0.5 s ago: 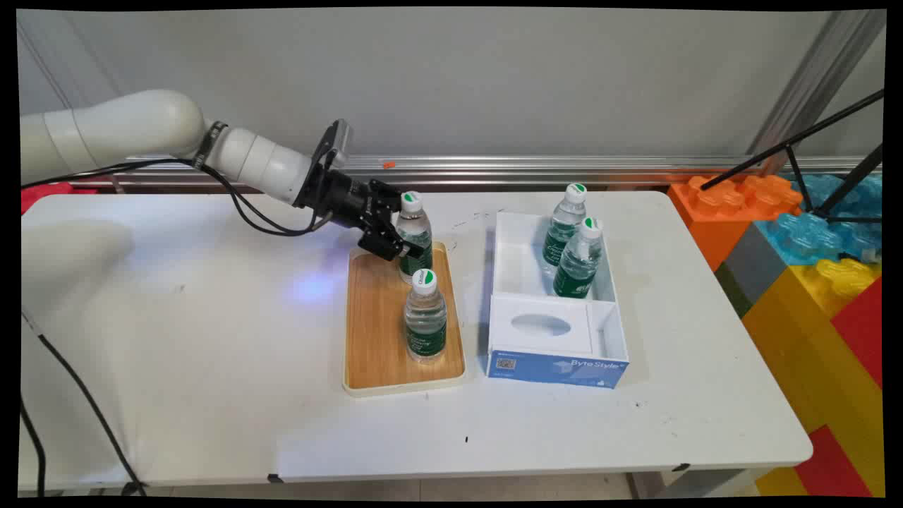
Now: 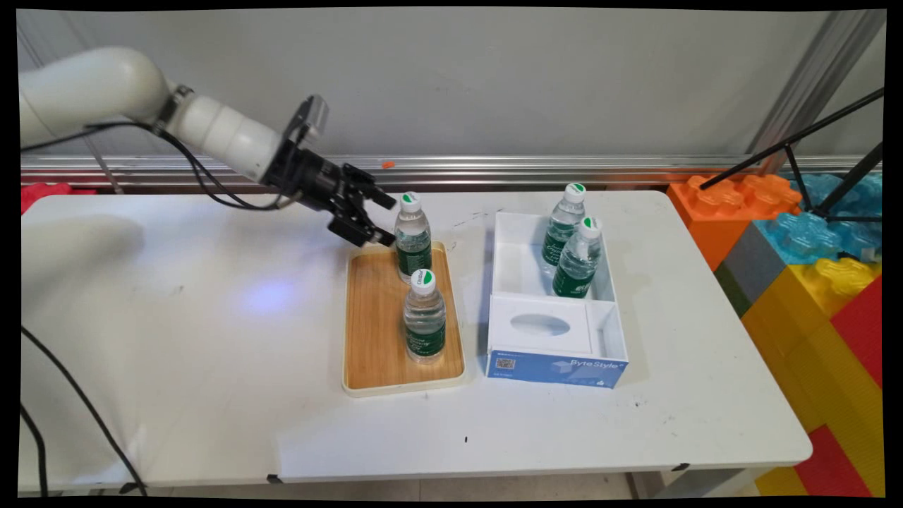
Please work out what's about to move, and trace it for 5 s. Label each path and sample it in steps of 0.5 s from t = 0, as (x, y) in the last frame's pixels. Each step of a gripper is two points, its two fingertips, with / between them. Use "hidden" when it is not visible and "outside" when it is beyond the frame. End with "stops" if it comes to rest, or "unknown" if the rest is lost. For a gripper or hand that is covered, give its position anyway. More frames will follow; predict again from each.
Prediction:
clear water bottle with green label: (577, 261) (577, 261) (577, 261) (577, 261) (577, 261) (577, 261) (577, 261) (577, 261) (577, 261) (576, 257) (583, 228)
black two-finger gripper: (391, 240)/(392, 203) (403, 234)/(402, 207) (415, 228)/(412, 210) (435, 226)/(430, 215) (486, 244)/(480, 225) (538, 261)/(530, 234) (580, 275)/(572, 242) (596, 278)/(585, 244) (601, 276)/(591, 246) (598, 268)/(590, 246) (607, 234)/(599, 214)

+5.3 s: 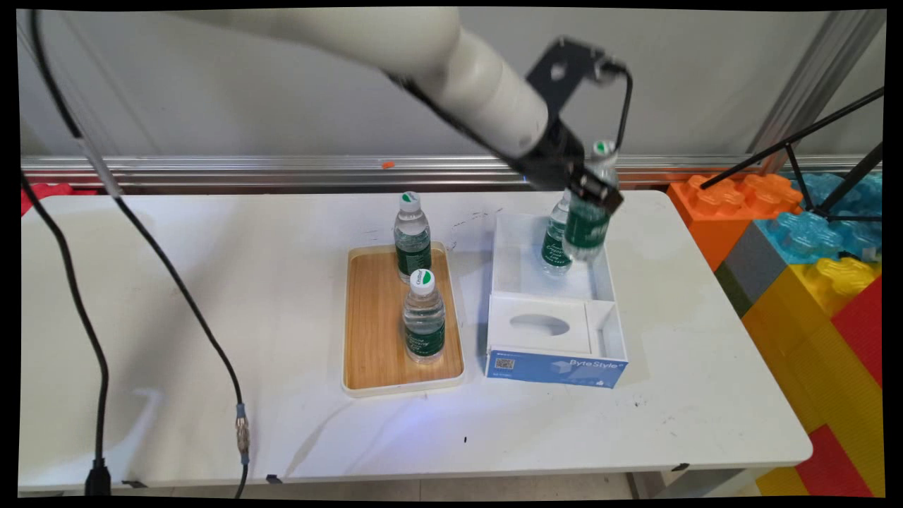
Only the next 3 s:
clear water bottle with green label: (591, 203) (521, 159) (450, 124) (379, 153) (367, 184) (360, 216) (353, 247)
black two-finger gripper: (618, 203)/(610, 186) (543, 159)/(537, 142) (468, 126)/(464, 108) (390, 161)/(389, 138) (375, 192)/(373, 164) (364, 223)/(362, 190) (353, 254)/(351, 216)

